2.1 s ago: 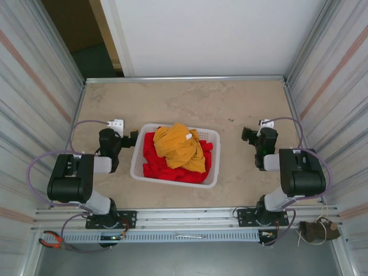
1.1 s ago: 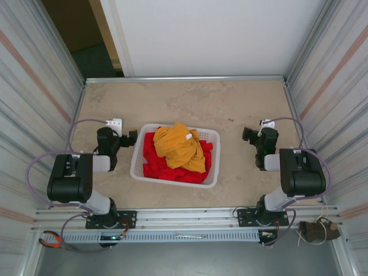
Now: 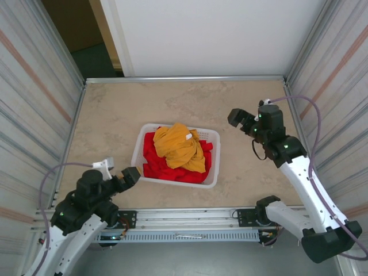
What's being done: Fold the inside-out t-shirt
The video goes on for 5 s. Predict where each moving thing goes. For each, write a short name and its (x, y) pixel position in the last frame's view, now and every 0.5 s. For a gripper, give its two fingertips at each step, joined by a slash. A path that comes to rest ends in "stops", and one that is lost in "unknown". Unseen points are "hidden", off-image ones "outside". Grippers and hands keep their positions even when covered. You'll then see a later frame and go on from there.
white plastic laundry basket: (175, 155) (192, 145) (221, 127) (248, 109) (265, 95) (268, 92) stops
orange t-shirt: (180, 147) (195, 138) (224, 120) (253, 104) (269, 92) (272, 91) (272, 92) (242, 78) (197, 71) (182, 122) (183, 121)
red garment: (175, 159) (191, 148) (220, 129) (247, 110) (263, 96) (266, 94) stops
robot's left gripper: (128, 177)/(141, 170) (152, 175)/(168, 169) (172, 124)/(188, 120) (136, 141)/(150, 134) (136, 152)/(150, 144) (140, 153)/(154, 146) (142, 155)/(156, 148) (141, 153)/(155, 147) (136, 151)/(150, 145) (133, 155)/(150, 147) (152, 129)/(168, 123)
robot's right gripper: (234, 114)/(252, 123) (220, 128)/(240, 134) (211, 139)/(233, 142) (175, 131)/(195, 130) (215, 93)/(232, 99) (254, 70)/(271, 81) (266, 90)/(271, 93) (259, 43)/(259, 44) (202, 79)/(211, 82) (201, 131)/(217, 133) (216, 127)/(231, 132)

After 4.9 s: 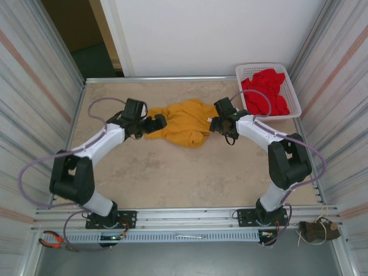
orange t-shirt: (183, 122) (182, 116) (181, 110) (175, 87) (151, 142) (148, 149) (146, 149) (152, 141) (163, 126) (178, 137) (178, 137)
robot's left gripper: (148, 130)/(164, 124) (165, 127)/(178, 123) (173, 122)/(173, 122) (148, 68)/(148, 68) (139, 105)/(152, 100) (122, 142)/(138, 132) (107, 151)/(120, 136) (123, 133)/(124, 133) (122, 119)/(130, 112) (128, 164)/(141, 153) (135, 155)/(136, 155)
robot's right gripper: (215, 128)/(230, 132) (211, 124)/(223, 131) (213, 121)/(213, 121) (236, 56)/(236, 56) (219, 98)/(219, 98) (181, 167)/(198, 167) (189, 170)/(196, 171) (213, 111)/(213, 111) (239, 94)/(239, 94) (241, 99)/(241, 99) (244, 99)/(245, 99)

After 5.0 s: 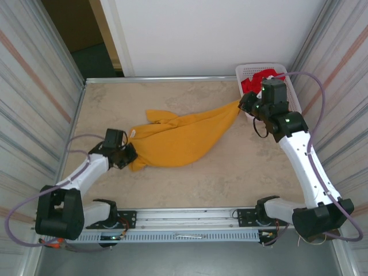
orange t-shirt: (178, 137) (178, 136) (177, 136) (177, 137) (178, 141) (178, 143) (178, 143) (175, 137) (170, 111) (178, 107) (179, 108)
robot's left gripper: (135, 156)/(136, 156) (117, 86)/(117, 86) (113, 87)/(113, 86) (132, 110)/(132, 110) (121, 130)/(133, 121) (135, 155)/(147, 148) (143, 144)/(143, 144) (132, 129)/(133, 129) (100, 76)/(100, 76) (93, 64)/(93, 64) (119, 44)/(119, 43)
robot's right gripper: (244, 99)/(244, 99) (266, 79)/(267, 79) (268, 82)/(268, 82) (240, 96)/(240, 96) (219, 111)/(235, 117) (210, 163)/(227, 167) (203, 172)/(220, 175) (205, 157)/(205, 157) (249, 79)/(249, 79) (265, 73)/(265, 73) (242, 49)/(242, 49)

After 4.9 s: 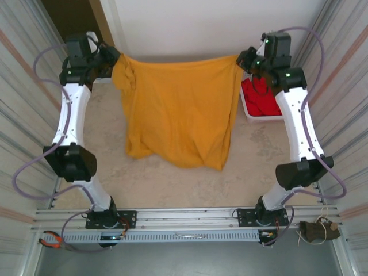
orange t-shirt: (179, 108) (182, 104) (182, 113) (179, 126) (179, 126) (179, 128) (178, 135) (182, 136) stops
robot's left gripper: (119, 53)/(119, 52) (117, 56)/(118, 56) (124, 136)/(124, 136) (106, 126)/(119, 116) (135, 135)/(147, 123) (137, 134)/(149, 123) (146, 112)/(159, 102) (149, 103)/(164, 95) (144, 153)/(161, 151) (141, 163)/(159, 160) (141, 163)/(159, 161)
robot's right gripper: (240, 58)/(240, 58) (246, 76)/(246, 76) (211, 171)/(211, 171) (197, 144)/(212, 145) (209, 121)/(219, 125) (217, 137)/(226, 143) (189, 167)/(200, 173) (196, 154)/(209, 160) (218, 173)/(230, 181) (210, 173)/(218, 178) (214, 171)/(214, 171)

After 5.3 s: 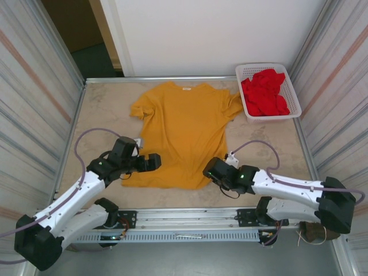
orange t-shirt: (182, 136) (182, 136) (182, 135) (182, 135) (182, 135) (185, 133) (185, 136) (187, 142) (190, 145) (191, 146) (193, 147)
robot's left gripper: (142, 163)/(159, 161) (143, 164)/(161, 163) (147, 161)/(165, 163) (172, 165)/(187, 180) (181, 158)/(192, 170) (194, 150)/(195, 151) (193, 152)/(194, 152) (195, 147)/(195, 148) (196, 144)/(197, 145) (203, 145)/(203, 146) (223, 175)/(223, 176)
robot's right gripper: (208, 170)/(218, 177) (206, 176)/(213, 180) (209, 166)/(210, 166) (216, 161)/(217, 161) (217, 160)/(217, 160) (218, 162)/(222, 165) (190, 173)/(191, 173) (187, 164)/(187, 164) (189, 153)/(189, 153) (186, 146)/(186, 146) (183, 139)/(185, 142)

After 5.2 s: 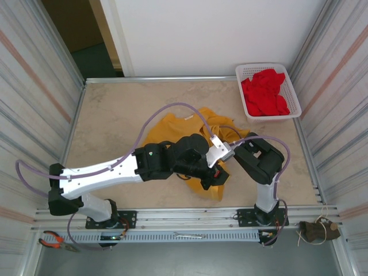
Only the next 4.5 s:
orange t-shirt: (194, 148) (195, 149) (197, 147) (200, 144) (200, 142) (200, 141) (201, 142) (201, 138) (202, 135) (202, 132)
robot's left gripper: (230, 178)/(230, 178) (241, 189)/(242, 189) (253, 187)/(253, 188) (270, 194)/(270, 194) (270, 194)/(270, 194) (272, 191)/(273, 191) (274, 191)/(274, 191) (276, 193)/(276, 193) stops
robot's right gripper: (182, 136)/(184, 139) (182, 127)/(188, 135) (181, 124)/(189, 132) (181, 119)/(192, 129) (179, 116)/(188, 126) (178, 116)/(184, 125) (182, 121)/(182, 121) (176, 113)/(180, 119) (174, 110)/(182, 121) (179, 106)/(186, 118)

